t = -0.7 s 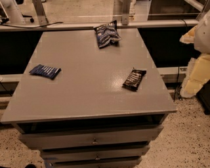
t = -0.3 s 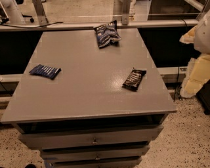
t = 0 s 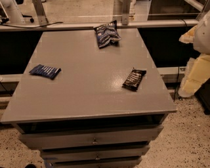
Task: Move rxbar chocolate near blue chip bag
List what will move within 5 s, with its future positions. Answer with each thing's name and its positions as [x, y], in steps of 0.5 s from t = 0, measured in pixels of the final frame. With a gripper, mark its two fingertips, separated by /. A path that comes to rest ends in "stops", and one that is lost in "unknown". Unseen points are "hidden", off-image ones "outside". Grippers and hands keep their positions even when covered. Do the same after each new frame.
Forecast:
black rxbar chocolate bar: [134, 79] [134, 79] [134, 79] [134, 79] [134, 79] [134, 79] [134, 79] [133, 79] [133, 78] [133, 77] [135, 74]
yellow-fingered robot gripper: [183, 94]/[180, 40] [168, 94]/[172, 43] [154, 94]/[164, 49] [142, 95]/[157, 56] [137, 95]/[155, 63] [132, 92]/[152, 62] [128, 90]/[147, 64] [125, 87]/[139, 68] [125, 84]/[135, 70] [126, 82]/[135, 69] [128, 78]/[136, 65]

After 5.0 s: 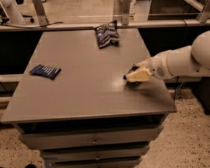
black rxbar chocolate bar: [135, 74] [143, 70] [140, 63] [131, 55] [121, 47] [120, 45] [120, 44] [121, 45] [120, 48] stops
yellow-fingered robot gripper: [128, 78]/[136, 65] [137, 69]/[138, 64] [134, 62]/[132, 58] [124, 55]/[123, 52] [115, 48]/[114, 45] [114, 46]/[113, 43] [115, 45]/[115, 42] [117, 48]/[119, 40] [118, 58]/[125, 34] [128, 60]/[140, 31] [144, 60]/[157, 30]

